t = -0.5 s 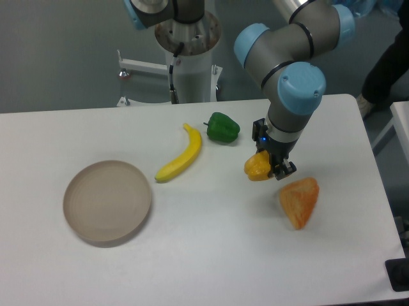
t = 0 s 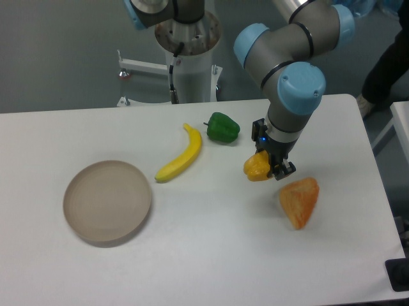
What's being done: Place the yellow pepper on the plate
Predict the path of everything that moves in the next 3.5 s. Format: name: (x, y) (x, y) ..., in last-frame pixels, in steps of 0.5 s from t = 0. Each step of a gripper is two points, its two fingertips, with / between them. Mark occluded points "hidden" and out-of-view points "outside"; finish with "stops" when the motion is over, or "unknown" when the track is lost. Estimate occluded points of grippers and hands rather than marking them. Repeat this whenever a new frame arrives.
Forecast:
yellow pepper: (260, 166) (197, 171) (133, 176) (98, 184) (93, 193) stops
gripper: (265, 168)/(263, 163) (240, 169)/(237, 165) (149, 171)/(146, 166) (98, 187)/(95, 183) (104, 201)/(91, 176) (114, 200)/(99, 172) (170, 182)/(153, 154) (241, 172)/(224, 143)

